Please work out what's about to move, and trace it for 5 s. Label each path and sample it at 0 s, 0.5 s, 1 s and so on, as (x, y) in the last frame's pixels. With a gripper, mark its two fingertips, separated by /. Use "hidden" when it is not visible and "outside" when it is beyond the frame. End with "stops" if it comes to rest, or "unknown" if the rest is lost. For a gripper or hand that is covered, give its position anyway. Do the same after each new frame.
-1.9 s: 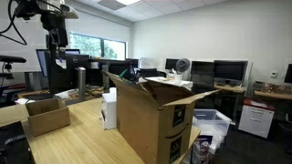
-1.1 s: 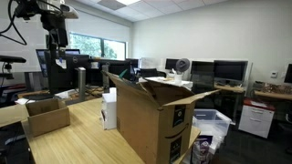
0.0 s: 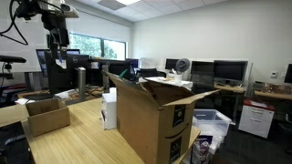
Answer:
gripper: (64, 57)/(56, 59) (64, 57)/(55, 58) (63, 57)/(53, 58) (62, 60)/(52, 62) (54, 65)/(46, 66) (49, 74)/(42, 75) (47, 80)/(40, 80) (47, 80)/(40, 81) (47, 84)/(39, 84) (40, 90)/(33, 89) (41, 97)/(35, 94)

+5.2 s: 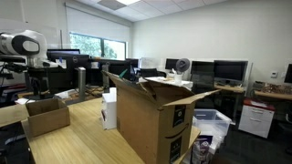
gripper: (42, 98)/(37, 95) (47, 102)/(42, 98) (50, 106)/(45, 102) (51, 109)/(46, 105) (52, 111)/(46, 108) (51, 113)/(46, 109) (50, 114)/(45, 110) (49, 114)/(43, 110) (47, 114)/(41, 110) (49, 114)/(43, 110) (51, 114)/(46, 110)

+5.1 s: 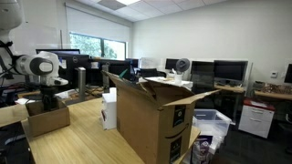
gripper: (52, 114)/(46, 110) (54, 114)/(49, 110) (56, 115)/(52, 111) (57, 115)/(53, 111) (57, 116)/(52, 111) (56, 117)/(52, 113) (55, 119)/(51, 115) stops

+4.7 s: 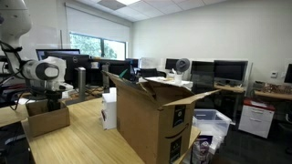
small open cardboard box: (45, 116) (44, 117) (44, 117) (44, 117) (43, 117) (41, 117) stops
gripper: (55, 120)/(51, 115) (54, 119)/(50, 115) (54, 119)/(49, 115) (53, 120)/(49, 115) (52, 120)/(49, 115) (49, 119)/(44, 115) (43, 118)/(38, 114) (43, 118)/(38, 114) (46, 119)/(42, 115) (48, 119)/(44, 115) (43, 118)/(38, 114)

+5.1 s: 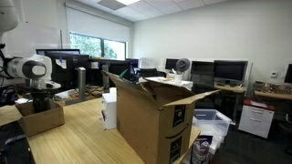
orange tape roll: hidden hidden hidden hidden hidden hidden hidden hidden (30, 110) (29, 102) (34, 95)
gripper: (42, 119)/(37, 115) (38, 119)/(33, 115) (37, 120)/(31, 116) (36, 121)/(30, 118) (37, 122)/(31, 118) (36, 123)/(32, 120) (35, 123)/(33, 121) (35, 120)/(34, 120) (34, 113)/(33, 112) (32, 104)/(32, 104) (37, 98)/(36, 98)

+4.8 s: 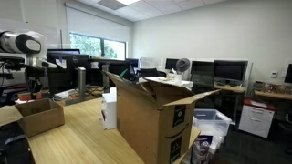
orange tape roll: (30, 96) (40, 95) (49, 92) (57, 90) (60, 92) (66, 95) (72, 97) (74, 100) (73, 103) (72, 106) (71, 108)
gripper: (34, 99)/(33, 99) (42, 97)/(41, 97) (53, 95)/(53, 95) (61, 91)/(60, 91) (64, 94)/(63, 94) (71, 97)/(70, 97) (77, 99)/(77, 99) (78, 101)/(77, 101) (76, 104)/(75, 103) (75, 108)/(74, 108) (74, 110)/(74, 110)

